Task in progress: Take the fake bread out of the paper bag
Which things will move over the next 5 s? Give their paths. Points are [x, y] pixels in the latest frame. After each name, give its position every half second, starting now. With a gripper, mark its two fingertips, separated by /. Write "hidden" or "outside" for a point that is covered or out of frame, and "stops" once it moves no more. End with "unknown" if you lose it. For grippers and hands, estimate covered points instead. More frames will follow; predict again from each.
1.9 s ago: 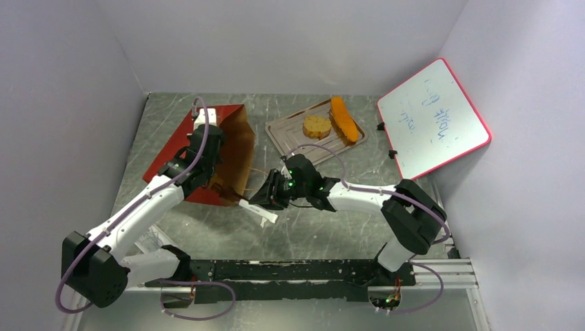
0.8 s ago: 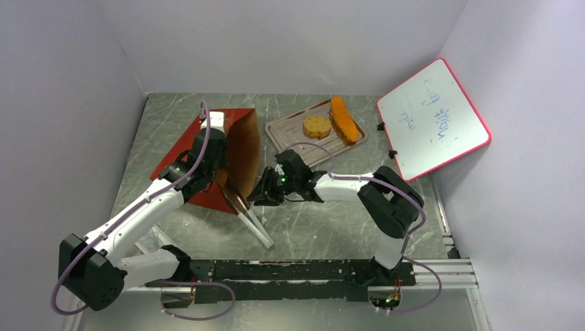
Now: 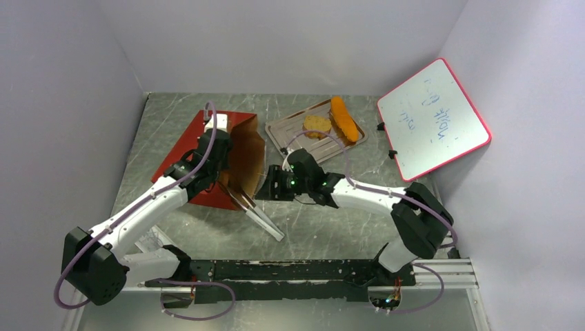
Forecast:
white-handled metal tongs: [253, 212] [251, 212] [249, 211] [247, 210] [251, 208] [249, 207] [243, 205] [239, 204] [237, 205] [239, 202] [249, 196]
robot's left gripper: [219, 153]/[219, 153] [220, 154]/[220, 154] [222, 154]/[222, 154] [221, 154]/[222, 154] [226, 158]/[226, 158] [229, 160]/[229, 160] [229, 163]/[229, 163] [226, 162]/[226, 162] [230, 160]/[230, 160] [230, 160]/[231, 160] [222, 147]/[222, 147]
robot's right gripper: [256, 197]/[267, 198] [260, 218]/[276, 214] [252, 225]/[264, 220] [258, 225]/[264, 222] [261, 213]/[267, 213] [257, 213]/[263, 214] [248, 211]/[253, 212] [247, 206]/[253, 207] [241, 212]/[248, 214] [245, 210]/[246, 210] [256, 202]/[257, 203]

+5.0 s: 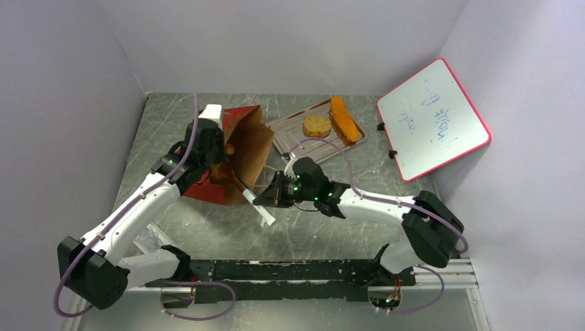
red paper bag: [221, 156] [218, 153] [209, 146] [206, 145] [208, 146] [210, 147] [210, 147] [210, 147] [211, 149] [212, 151] [213, 154]
white-handled metal tongs: [250, 196] [259, 188] [272, 172] [302, 156] [325, 151] [327, 150] [327, 149] [327, 150] [316, 157] [302, 165] [284, 176]
bread slice: [218, 166] [226, 156] [237, 135] [278, 113] [313, 117] [314, 119] [312, 121] stops
small ridged bread roll: [224, 150] hidden [216, 146] [212, 145] [215, 145] [215, 146] [216, 146] [216, 146] [218, 148] [220, 150] [222, 152]
robot's left gripper: [222, 147]/[222, 147] [215, 144]/[216, 144] [203, 138]/[203, 138] [199, 138]/[200, 138] [201, 138]/[202, 138] [204, 140]/[204, 140] [204, 140]/[204, 140] [204, 140]/[204, 140] [205, 140]/[205, 140] [210, 148]/[210, 148] [220, 152]/[220, 152]
robot's right gripper: [256, 202]/[257, 203] [269, 199]/[271, 200] [282, 185]/[283, 185] [307, 166]/[308, 167] [327, 160]/[329, 161] [328, 160]/[330, 162] [328, 156]/[332, 161] [331, 155]/[335, 160] [333, 158]/[337, 163] [330, 159]/[334, 162] [289, 187]/[293, 188]

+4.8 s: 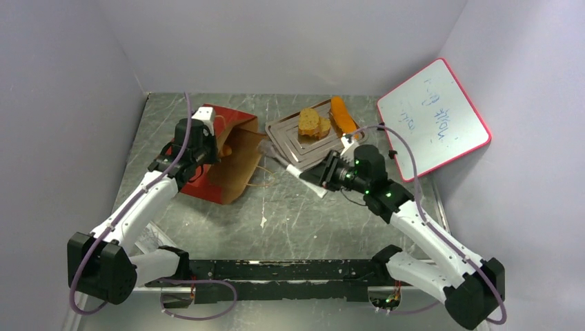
red paper bag: [212, 153] [216, 156] [218, 158] [220, 159] [221, 159] [222, 158] [224, 159] [226, 163] [226, 164] stops
white-handled metal tongs: [292, 170] [265, 189] [257, 185] [259, 178] [259, 179] [261, 180] [263, 180] [261, 180] [259, 180] [256, 179] [253, 177]
small ridged bread roll: [221, 151] [224, 154] [228, 157] [231, 159] [232, 159] [233, 159] [234, 160] [235, 162] [234, 163] stops
robot's left gripper: [218, 150]/[218, 150] [221, 153]/[221, 153] [224, 155]/[224, 155] [227, 157]/[228, 157] [229, 158]/[229, 158] [229, 158]/[230, 158] [228, 158]/[228, 158] [229, 162]/[229, 162] stops
robot's right gripper: [301, 176]/[305, 178] [274, 194]/[279, 195] [267, 190]/[273, 193] [267, 183]/[273, 187] [267, 181]/[273, 186] [268, 187]/[274, 191] [273, 186]/[278, 190] [272, 186]/[276, 190] [269, 187]/[273, 191] [269, 186]/[274, 190] [263, 183]/[267, 187]

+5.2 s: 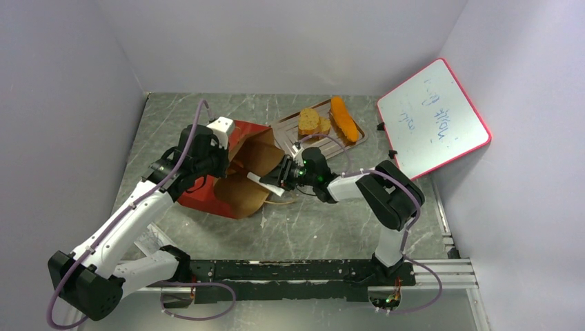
red paper bag: [228, 169] [219, 164] [208, 158] [199, 156] [198, 157] [201, 158] [204, 159] [206, 159] [207, 159] [212, 164] [220, 172]
white-handled metal tongs: [250, 176] [256, 170] [264, 164] [289, 150] [301, 155] [301, 158] [301, 157] [308, 159] [316, 162] stops
small ridged bread roll: [231, 165] [236, 157] [241, 148] [269, 128] [285, 136] [287, 143] stops
robot's left gripper: [230, 163]/[230, 163] [223, 158]/[223, 158] [211, 150]/[211, 150] [196, 144]/[196, 144] [199, 147]/[199, 147] [202, 149]/[202, 149] [204, 149]/[204, 149] [205, 149]/[205, 149] [204, 149]/[205, 149] [210, 158]/[210, 158] [220, 171]/[220, 171]
robot's right gripper: [261, 181]/[264, 183] [265, 179]/[268, 181] [274, 171]/[277, 173] [298, 158]/[301, 160] [310, 165]/[313, 168] [307, 163]/[310, 166] [306, 161]/[310, 167] [314, 162]/[319, 168] [322, 168]/[327, 174] [327, 167]/[331, 172] [324, 166]/[328, 169]

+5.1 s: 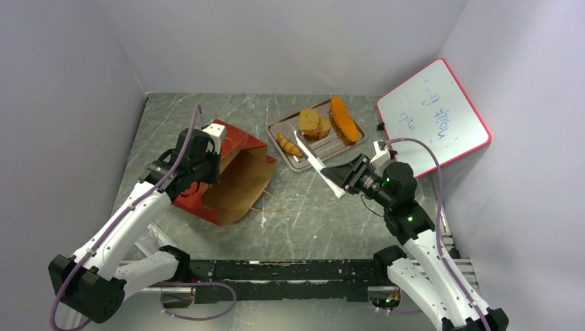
red paper bag: [221, 173] [218, 174] [225, 169] [237, 178] [244, 184] [245, 184] [247, 185] [248, 186] [249, 187] [247, 187] [239, 181]
white-handled metal tongs: [316, 163] [300, 189] [282, 222] [274, 218] [268, 217] [264, 216] [263, 213] [261, 211] stops
robot's left gripper: [220, 172]/[220, 172] [222, 171]/[222, 171] [232, 166]/[232, 166] [235, 167]/[236, 167] [246, 181]/[246, 181] [251, 183]/[251, 183] [250, 182]/[250, 182] [251, 178]/[251, 178] [252, 183]/[252, 183] [252, 184]/[252, 184] [238, 175]/[238, 175]
robot's right gripper: [323, 170]/[326, 172] [313, 200]/[316, 200] [295, 226]/[298, 226] [282, 220]/[286, 220] [278, 220]/[283, 220] [273, 218]/[279, 220] [271, 213]/[275, 217] [271, 214]/[275, 219] [268, 210]/[272, 216] [266, 210]/[267, 212] [268, 209]/[270, 211]

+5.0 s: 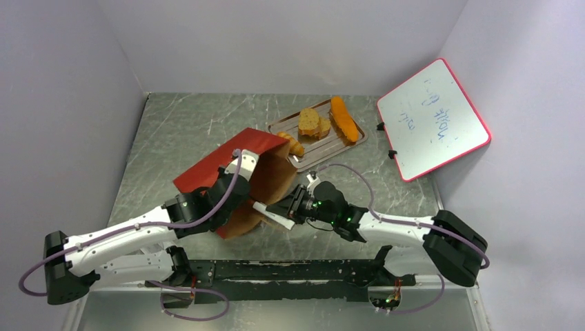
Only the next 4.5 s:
red paper bag: [238, 180] [215, 167] [201, 160] [202, 160] [208, 158] [212, 156] [213, 156] [213, 155] [213, 158] [214, 162]
white-handled metal tongs: [260, 208] [266, 197] [282, 180] [324, 158] [337, 163] [335, 171] [333, 172] [334, 173] [328, 171] [318, 168]
curved croissant: hidden [237, 164] [254, 147] [311, 121] [325, 133] [322, 146] stops
robot's left gripper: [237, 174]/[237, 174] [215, 160]/[215, 160] [207, 158]/[207, 158] [209, 152]/[209, 152] [214, 150]/[214, 150] [215, 147]/[215, 147] [216, 146]/[217, 146] [217, 146]/[217, 146] [219, 151]/[219, 151] [226, 160]/[227, 160]
robot's right gripper: [268, 209]/[270, 211] [274, 203]/[277, 204] [285, 183]/[288, 185] [327, 162]/[331, 164] [341, 168]/[344, 171] [338, 177]/[341, 180] [336, 175]/[342, 181] [338, 176]/[344, 182] [340, 177]/[345, 183] [314, 179]/[319, 183]

